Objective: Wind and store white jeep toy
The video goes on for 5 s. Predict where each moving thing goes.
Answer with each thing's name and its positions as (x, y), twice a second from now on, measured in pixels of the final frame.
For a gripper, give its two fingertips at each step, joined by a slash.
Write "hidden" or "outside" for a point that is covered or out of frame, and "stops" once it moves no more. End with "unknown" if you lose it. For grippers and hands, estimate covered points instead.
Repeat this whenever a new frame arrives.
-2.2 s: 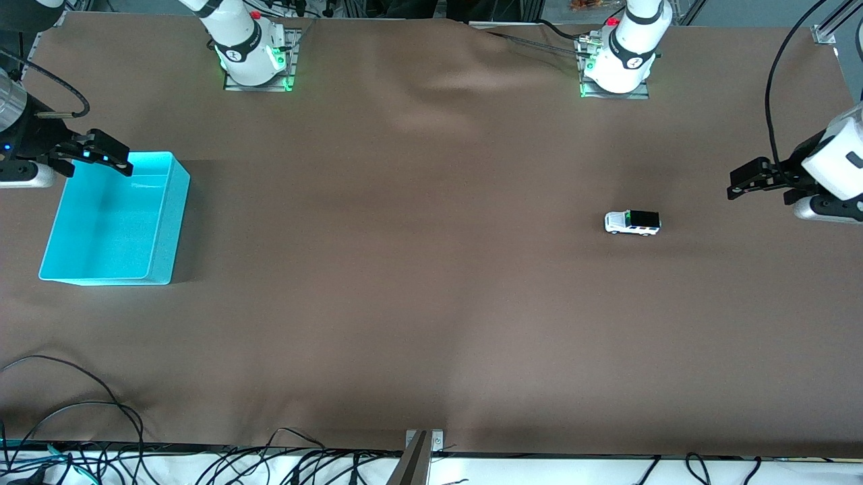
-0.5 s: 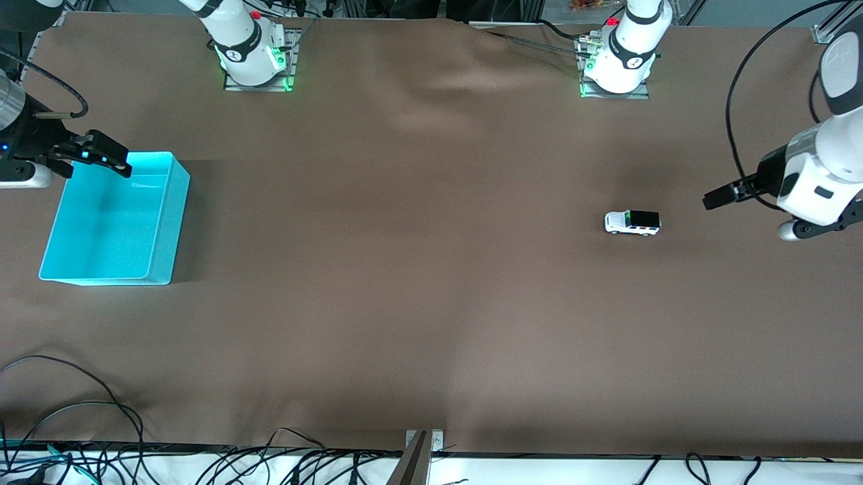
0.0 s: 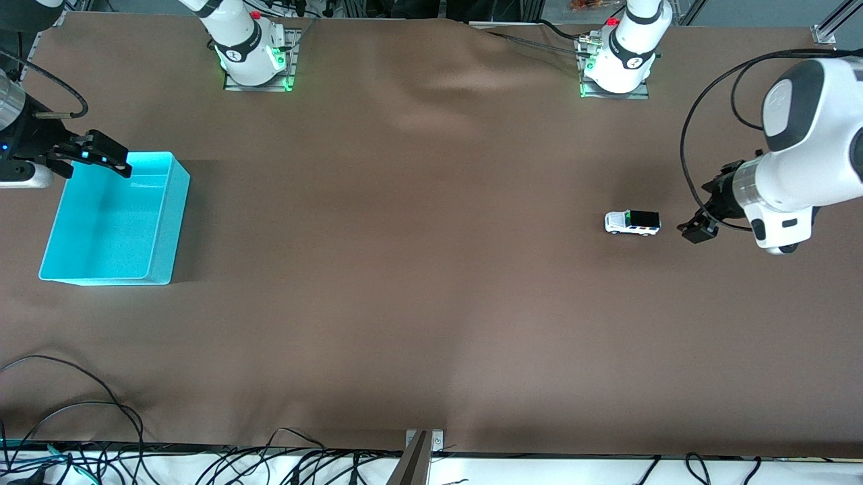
white toy jeep: (632, 222) (632, 222) (632, 222) (632, 222) (632, 223) (628, 221) (600, 216) (584, 216) (582, 217) (599, 219) (628, 222)
robot's left gripper: (681, 228)/(703, 191) (661, 242)/(665, 204) (644, 237)/(641, 202) (640, 235)/(635, 203) (636, 235)/(632, 212) (634, 230)/(632, 213) (600, 222)/(598, 204) (585, 223)/(582, 206) (584, 224)/(581, 207) (599, 227)/(597, 210) (633, 231)/(630, 214)

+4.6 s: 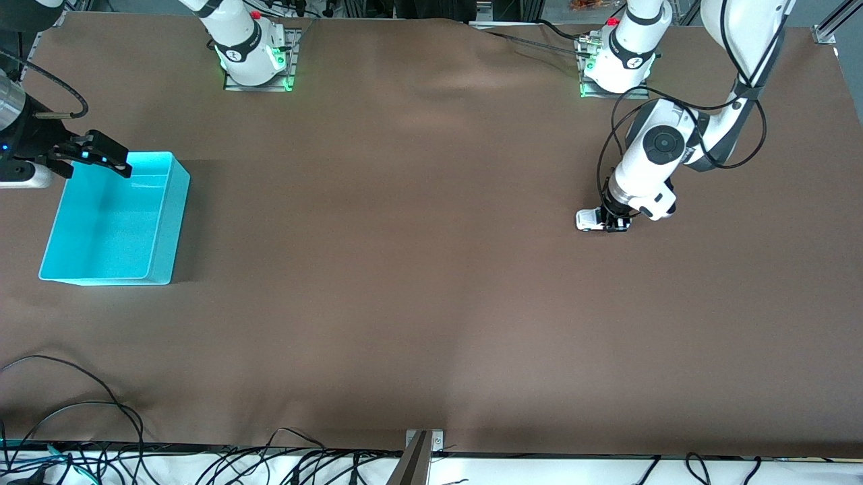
white toy jeep: (603, 220) (635, 223) (662, 225) (661, 226) (636, 224) (594, 222) (537, 221) (464, 219) (391, 217) (322, 216) (272, 214)
robot's left gripper: (606, 228)/(603, 211) (639, 232)/(637, 215) (667, 233)/(664, 217) (681, 243)/(675, 213) (703, 247)/(698, 214) (733, 251)/(742, 213) (767, 248)/(798, 216) (784, 217)/(836, 202) (766, 207)/(820, 201) stops

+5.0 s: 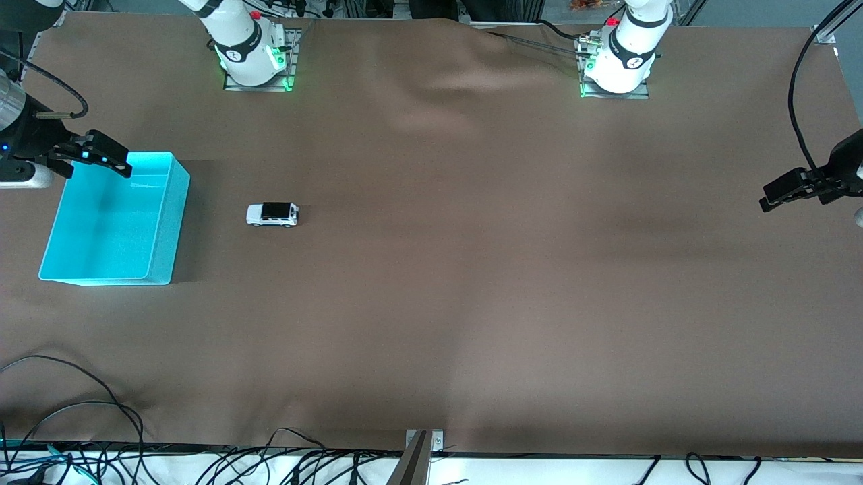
white toy jeep: (272, 214) (249, 214) stops
robot's left gripper: (764, 206)/(818, 199) (764, 206)/(818, 199) (769, 201)/(824, 194) (767, 198)/(821, 191) (769, 193)/(821, 185) (749, 187)/(802, 181) (749, 186)/(801, 181) (748, 186)/(801, 181) (748, 186)/(800, 181) (745, 187)/(796, 181) (742, 187)/(793, 181)

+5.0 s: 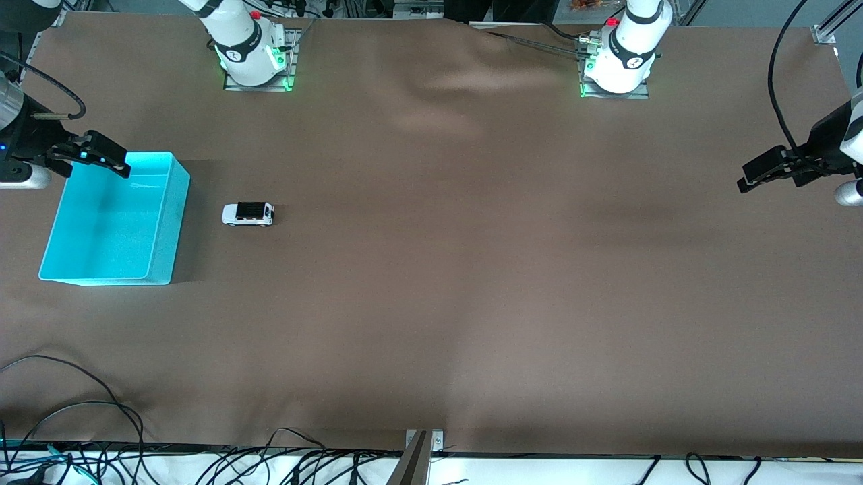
white toy jeep: (248, 214) (248, 214) (248, 214) (248, 214) (248, 214) (248, 214) (248, 214) (248, 214) (248, 214) (247, 221) (218, 216)
robot's right gripper: (73, 172)/(125, 173) (73, 172)/(126, 173) (80, 162)/(131, 167) (98, 167)/(147, 172) (169, 182)/(208, 192) (203, 182)/(235, 197) (223, 184)/(245, 207) (242, 197)/(253, 224) (248, 200)/(257, 228) (249, 216)/(252, 232) (232, 206)/(237, 223)

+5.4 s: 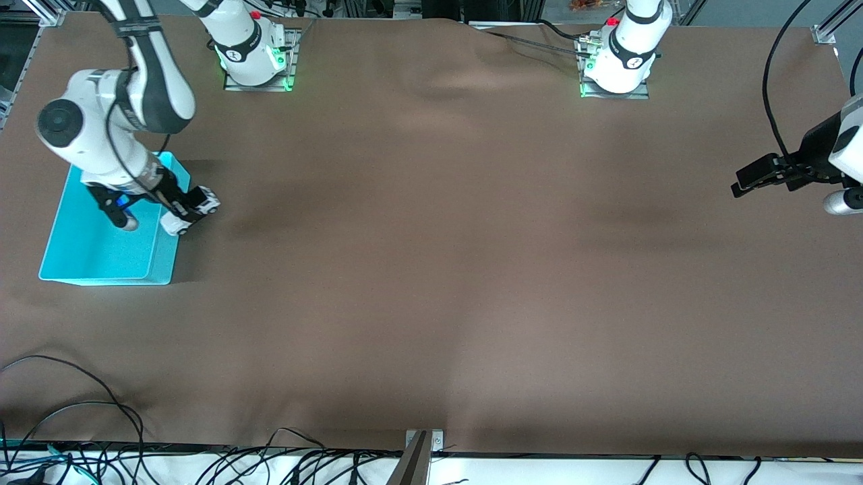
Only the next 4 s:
white toy jeep: (190, 210) (132, 197) (122, 199) (127, 205) stops
robot's left gripper: (736, 191)/(786, 186) (736, 191)/(786, 186) (736, 191)/(786, 186) (736, 191)/(786, 186) (736, 191)/(786, 186) (736, 191)/(786, 186) (736, 192)/(786, 186) (745, 199)/(797, 194) (780, 181)/(839, 179)
robot's right gripper: (186, 202)/(197, 216) (112, 185)/(127, 195) (125, 191)/(141, 199) (121, 199)/(138, 208) (102, 187)/(131, 205) (90, 164)/(122, 181) (90, 145)/(129, 158) (99, 148)/(147, 154) (91, 154)/(141, 158)

